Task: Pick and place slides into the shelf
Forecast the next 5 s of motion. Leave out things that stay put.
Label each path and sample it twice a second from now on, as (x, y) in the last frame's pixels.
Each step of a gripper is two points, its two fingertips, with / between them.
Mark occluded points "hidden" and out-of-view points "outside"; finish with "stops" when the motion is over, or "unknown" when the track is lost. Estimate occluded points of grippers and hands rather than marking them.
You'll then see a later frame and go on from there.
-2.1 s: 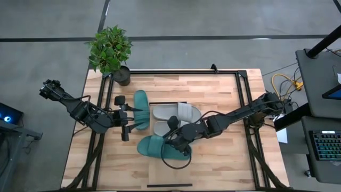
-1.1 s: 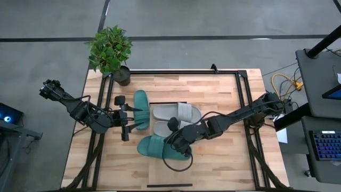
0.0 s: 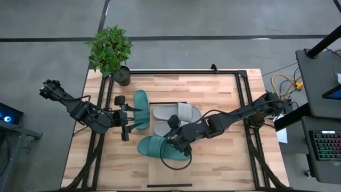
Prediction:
robot's left gripper: (142, 111)/(143, 122) (142, 113)/(142, 124) (141, 113)/(141, 122) (129, 104)/(131, 113) (134, 103)/(136, 111) (135, 102)/(135, 110) (137, 104)/(137, 111) (137, 103)/(137, 110) (135, 100)/(135, 107) (129, 105)/(131, 111) (132, 109)/(134, 115)
robot's right gripper: (166, 142)/(164, 138) (174, 146)/(172, 142) (187, 139)/(187, 137) (193, 139)/(193, 137) stops

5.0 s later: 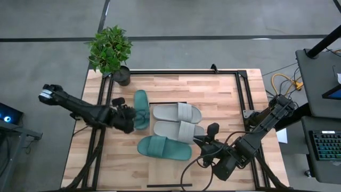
robot's left gripper: (132, 109)/(134, 115) (135, 115)/(137, 121) (134, 115)/(136, 120) (130, 111)/(132, 117) (120, 110)/(123, 114) (123, 114)/(126, 118) (130, 117)/(132, 122) (133, 117)/(135, 122) (136, 117)/(138, 121) (135, 111)/(137, 115) (135, 112)/(135, 112)

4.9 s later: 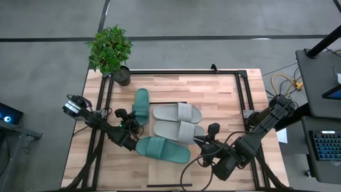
teal slide sandal: (141, 107) (138, 108) (135, 110) (132, 112) (129, 113) (126, 115) (125, 118) (126, 119) (129, 114) (131, 108) (135, 106)
robot's left gripper: (135, 112)/(135, 112) (132, 113)/(132, 113) (128, 113)/(128, 113) (127, 114)/(127, 114) (118, 113)/(118, 113) (121, 114)/(121, 114) (118, 117)/(118, 117) (120, 117)/(120, 117) (121, 110)/(121, 110) (123, 106)/(123, 106) (125, 103)/(125, 103)

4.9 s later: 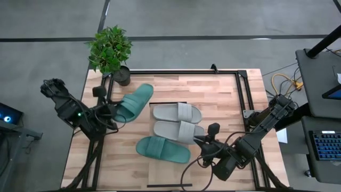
teal slide sandal: (133, 104) (147, 117) (153, 133) (156, 146) (158, 155) (159, 157) (158, 158) (159, 153) (161, 150) (165, 152) (165, 160)
robot's left gripper: (123, 102)/(123, 102) (136, 112)/(136, 112) (140, 130)/(140, 130) (144, 145)/(144, 145) (144, 146)/(144, 146) (146, 149)/(146, 149) (145, 148)/(145, 148) (145, 138)/(145, 143) (140, 118)/(143, 132) (135, 108)/(139, 120) (122, 93)/(130, 104)
robot's right gripper: (194, 139)/(194, 137) (190, 136)/(191, 134) (197, 151)/(197, 142) (196, 159)/(195, 152) (194, 156)/(194, 150) (189, 157)/(187, 150) (182, 162)/(181, 160) (182, 153)/(182, 151) (187, 159)/(187, 156) (188, 163)/(188, 161) (189, 169)/(189, 167)

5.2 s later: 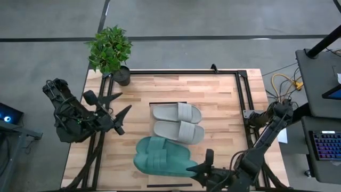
teal slide sandal: (165, 164) (165, 174) (166, 175) (166, 175) (166, 175) (166, 174) (167, 174) stops
robot's left gripper: (122, 93)/(131, 104) (123, 94)/(131, 105) (124, 95)/(132, 106) (124, 96)/(132, 106) (127, 99)/(134, 109) stops
robot's right gripper: (186, 173)/(186, 170) (184, 181)/(184, 178) (185, 180)/(185, 178) (185, 180)/(184, 178) (184, 176)/(183, 175) (186, 175)/(184, 172) (189, 172)/(187, 168) (192, 176)/(190, 170) (195, 176)/(193, 170) (195, 176)/(191, 167) (195, 182)/(191, 172)

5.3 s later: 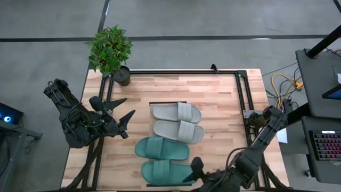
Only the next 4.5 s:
robot's right gripper: (188, 191)/(184, 181) (175, 191)/(173, 187) outside (165, 191)/(165, 191) (167, 186)/(167, 186) (169, 188)/(169, 188) outside (164, 183)/(164, 183) (165, 174)/(165, 174) (167, 179)/(167, 179)

